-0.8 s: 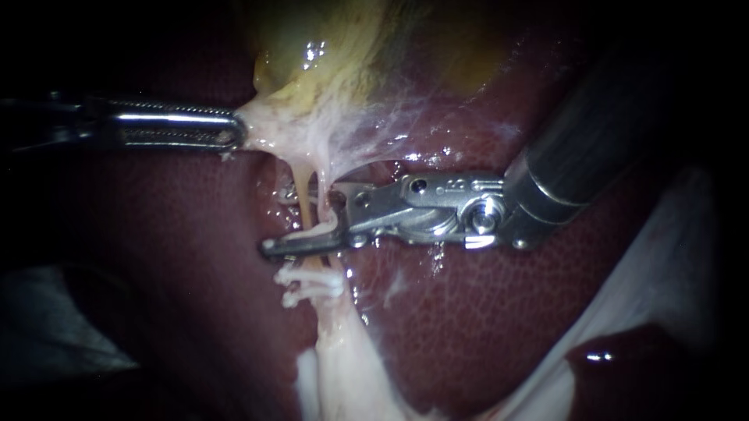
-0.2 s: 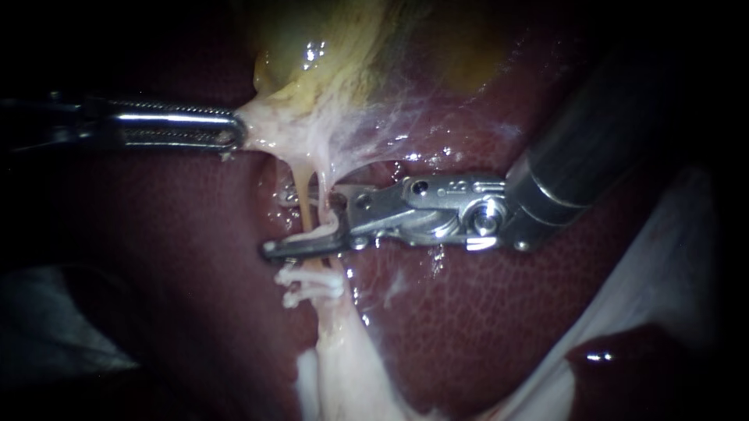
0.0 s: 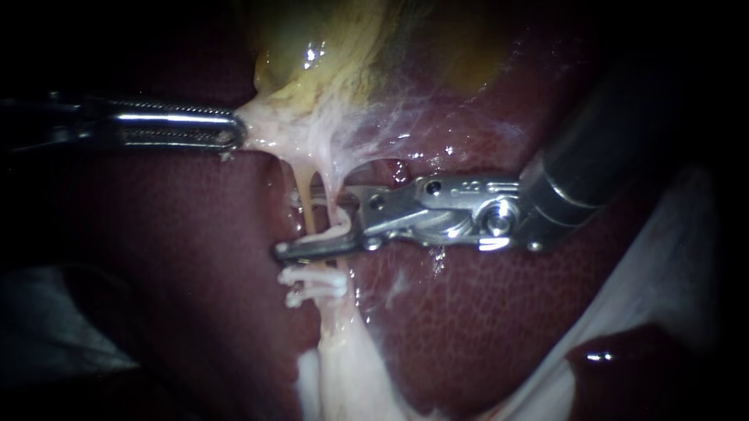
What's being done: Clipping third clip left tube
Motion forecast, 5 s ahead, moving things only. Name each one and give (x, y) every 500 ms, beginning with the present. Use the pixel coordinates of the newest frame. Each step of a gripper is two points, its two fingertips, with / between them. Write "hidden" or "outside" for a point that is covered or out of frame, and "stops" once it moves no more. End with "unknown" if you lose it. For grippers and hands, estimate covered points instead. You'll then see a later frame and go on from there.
white surgical clip: (318, 221) (374, 220) (390, 224) (405, 228) (396, 229) (370, 228) (351, 228) (332, 233) (314, 235) (296, 230) (287, 227)
right gripper: (293, 198)/(275, 251) (343, 192)/(329, 250) (355, 197)/(345, 256) (367, 202)/(361, 262) (358, 203)/(353, 264) (335, 203)/(328, 263) (318, 203)/(309, 262) (298, 208)/(291, 265) (278, 211)/(273, 267) (260, 206)/(254, 262) (249, 203)/(244, 258)

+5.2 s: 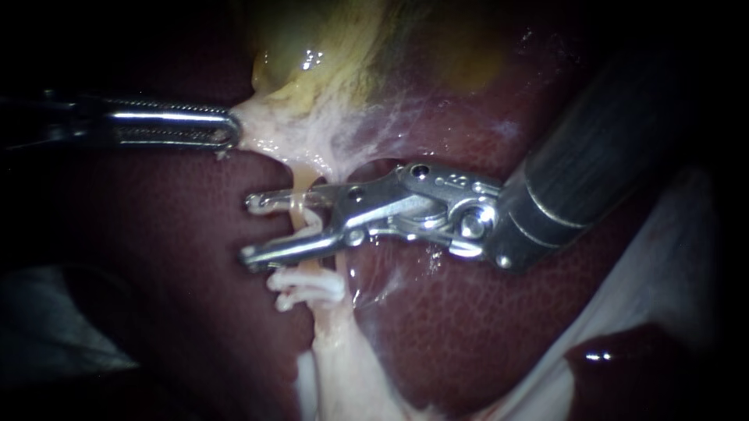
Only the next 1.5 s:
right gripper: (247, 201)/(242, 257) (243, 207)/(240, 261) (237, 218)/(236, 253) (231, 228)/(231, 245)

